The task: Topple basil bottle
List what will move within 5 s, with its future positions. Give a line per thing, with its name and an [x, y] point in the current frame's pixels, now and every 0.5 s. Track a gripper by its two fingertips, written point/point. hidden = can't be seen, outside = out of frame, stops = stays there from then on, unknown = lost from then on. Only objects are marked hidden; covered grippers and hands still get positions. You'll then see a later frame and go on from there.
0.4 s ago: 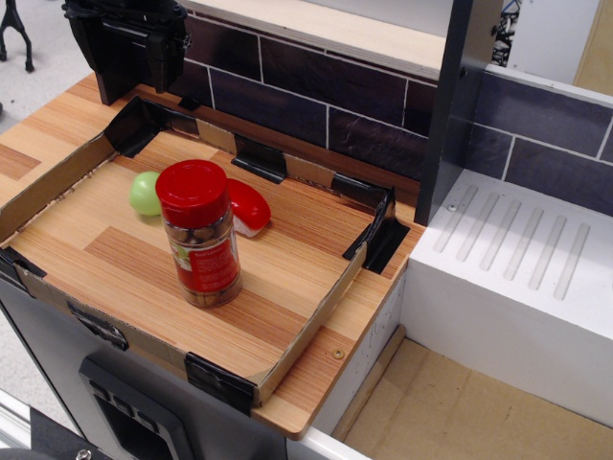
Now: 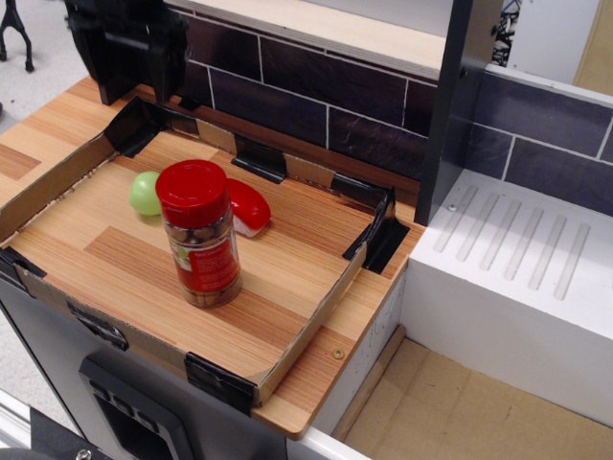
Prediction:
spice bottle with red cap and label: [200, 234] [200, 234] [200, 234] [200, 234] [200, 234] [209, 231] [223, 227] [238, 222] [250, 221] [260, 225] [243, 242]
black robot gripper: [103, 82]/[163, 102] [100, 122]/[144, 112] [97, 161]/[125, 122] [110, 200]/[131, 146] [142, 228]/[160, 169] [171, 229]/[186, 170] [188, 223]/[202, 166] [206, 218]/[218, 162] [217, 217]/[228, 163] [218, 224]/[228, 169] [183, 254]/[196, 199]

